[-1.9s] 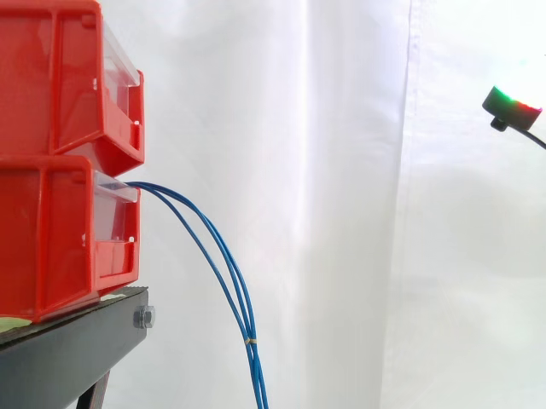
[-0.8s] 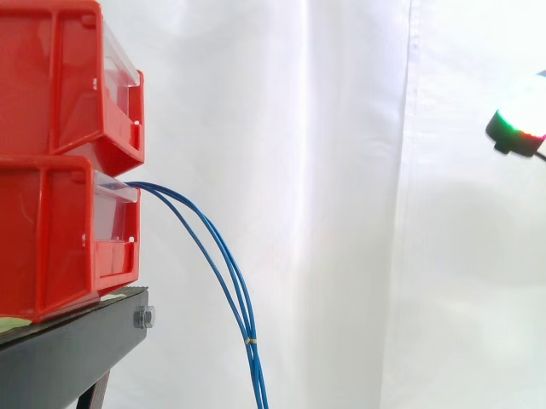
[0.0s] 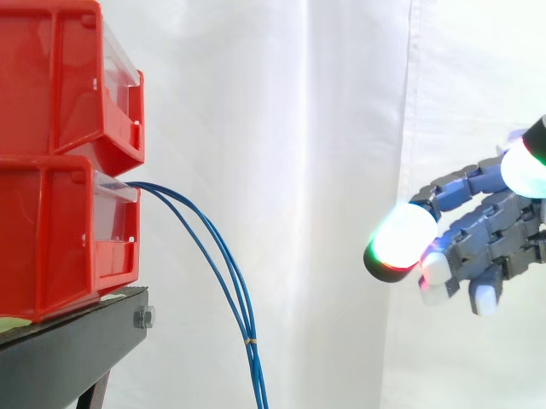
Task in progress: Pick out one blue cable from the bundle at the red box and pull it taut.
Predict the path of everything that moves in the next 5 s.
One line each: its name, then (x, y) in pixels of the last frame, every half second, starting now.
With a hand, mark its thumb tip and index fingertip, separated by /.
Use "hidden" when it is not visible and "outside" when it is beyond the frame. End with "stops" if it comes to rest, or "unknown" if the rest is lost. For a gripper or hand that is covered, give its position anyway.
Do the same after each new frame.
five-fingered robot hand: (519, 176)/(399, 247) (482, 175)/(376, 233) (472, 155)/(365, 218) (438, 195)/(332, 264) (426, 199)/(321, 270) (375, 298)/(275, 377) (340, 310)/(234, 390) (312, 309)/(201, 392) (311, 266)/(200, 355) (311, 272)/(200, 361) (304, 290)/(205, 373)

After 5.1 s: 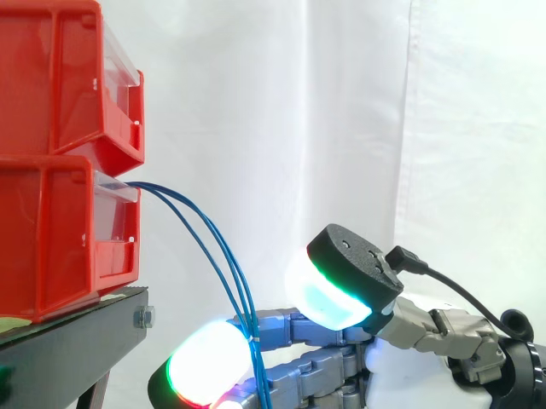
blue cable with yellow tag: (232, 255) (241, 254) (255, 253) (255, 252) (255, 253) (254, 253) stops
blue cable: (228, 257) (238, 256) (252, 256) (252, 255) (252, 256) (251, 256) stops
blue cable: (217, 267) (228, 266) (244, 265) (244, 265) stops
five-fingered robot hand: (303, 293)/(206, 376) (290, 297)/(218, 354) (291, 297)/(240, 340) (300, 265)/(240, 341) (294, 276)/(239, 341) (289, 280)/(237, 339) (289, 296)/(240, 349) (286, 300)/(240, 353) (285, 301)/(242, 356) (285, 294)/(243, 351) (278, 299)/(242, 347)

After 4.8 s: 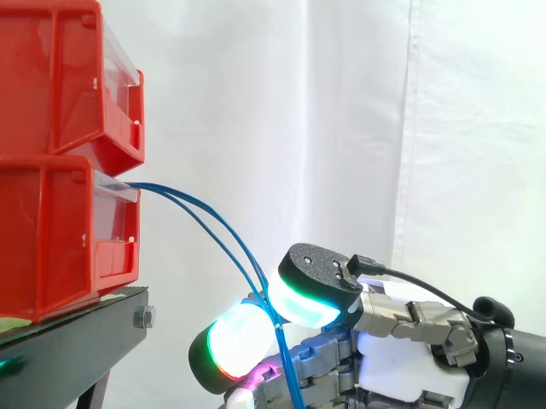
blue cable with yellow tag: (251, 255) (249, 255) (249, 255) (248, 255) (244, 258) (237, 259) (230, 257) stops
blue cable: (249, 256) (246, 256) (247, 256) (245, 256) (241, 260) (235, 261) stops
blue cable: (239, 267) (240, 265) (241, 264) (241, 264) (239, 265) (229, 266) (217, 267) (218, 267) (223, 267) (219, 267) (217, 267)
five-fingered robot hand: (280, 300)/(243, 350) (276, 299)/(240, 341) (281, 272)/(240, 338) (275, 285)/(240, 335) (266, 287)/(233, 329) (256, 283)/(220, 337) (250, 278)/(206, 356) (257, 277)/(212, 361) (273, 279)/(222, 366) (281, 298)/(219, 373) (287, 307)/(220, 374)

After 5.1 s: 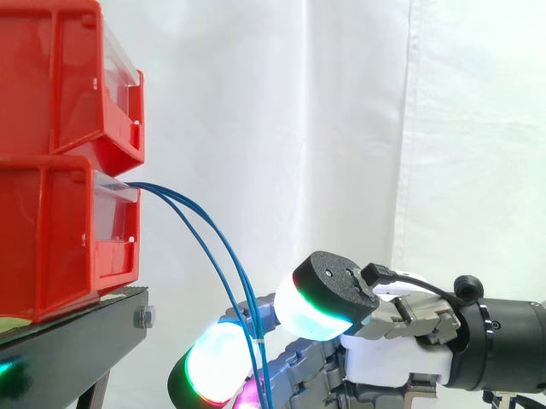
blue cable with yellow tag: (234, 256) (234, 256) (234, 256) (237, 256) (237, 256) (249, 252) (247, 243) (246, 245) (247, 249) (250, 248) (261, 246)
blue cable: (233, 258) (233, 258) (233, 258) (236, 258) (236, 258) (247, 255) (246, 248) (244, 249) (245, 252) (248, 251) (259, 249)
blue cable: (217, 267) (217, 267) (217, 267) (219, 268) (220, 268) (236, 268) (240, 263) (238, 259) (242, 260) (249, 261) (257, 258)
five-fingered robot hand: (288, 308)/(220, 373) (282, 312)/(226, 368) (278, 315)/(230, 366) (276, 318)/(233, 372) (272, 324)/(234, 372) (272, 284)/(237, 334) (264, 256)/(229, 312) (258, 233)/(220, 303) (256, 235)/(222, 301) (260, 251)/(228, 297) (270, 250)/(233, 289)

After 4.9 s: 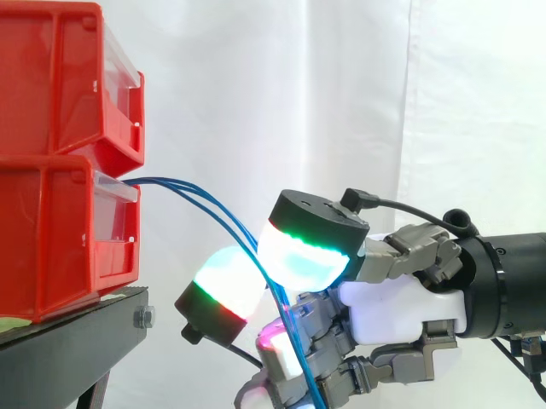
blue cable with yellow tag: (258, 247) (277, 241) (287, 238) (282, 239) (285, 236) (300, 227) (298, 228) (285, 236) (283, 236) (282, 237) (288, 234)
blue cable: (255, 250) (273, 244) (283, 241) (278, 243) (282, 239) (297, 231) (296, 228) (282, 235) (281, 236) (280, 237) (282, 245)
blue cable: (257, 259) (257, 254) (258, 251) (248, 253) (248, 252) (273, 243) (258, 248) (230, 258) stops
five-fingered robot hand: (272, 257)/(232, 291) (263, 219)/(236, 282) (257, 197)/(239, 277) (256, 197)/(234, 288) (260, 176)/(230, 281) (269, 156)/(243, 252) (266, 186)/(247, 254) (266, 201)/(248, 255) (266, 204)/(248, 256) (265, 206)/(248, 258) (276, 221)/(248, 255)

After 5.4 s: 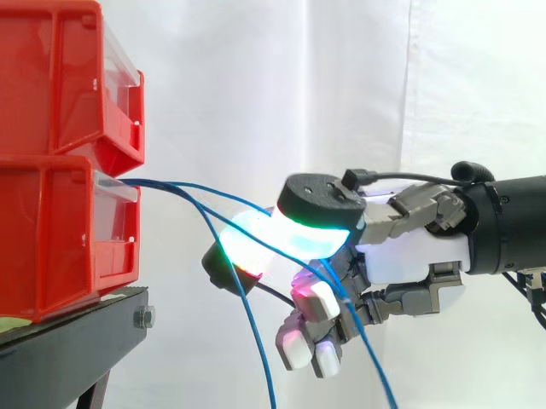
blue cable with yellow tag: (295, 232) (317, 220) (318, 221) (306, 225) (293, 227) (287, 228) (283, 233) (281, 238) (281, 238) (284, 238) (291, 233)
blue cable: (283, 254) (300, 250) (304, 241) (278, 258) (228, 262) stops
five-fingered robot hand: (286, 235)/(248, 251) (300, 230)/(257, 247) (290, 216)/(263, 236) (297, 241)/(260, 240) (296, 248)/(249, 240) (268, 190)/(242, 240) (265, 192)/(243, 246) (270, 207)/(246, 255) (272, 198)/(245, 261) (273, 212)/(247, 257) (273, 199)/(244, 243)

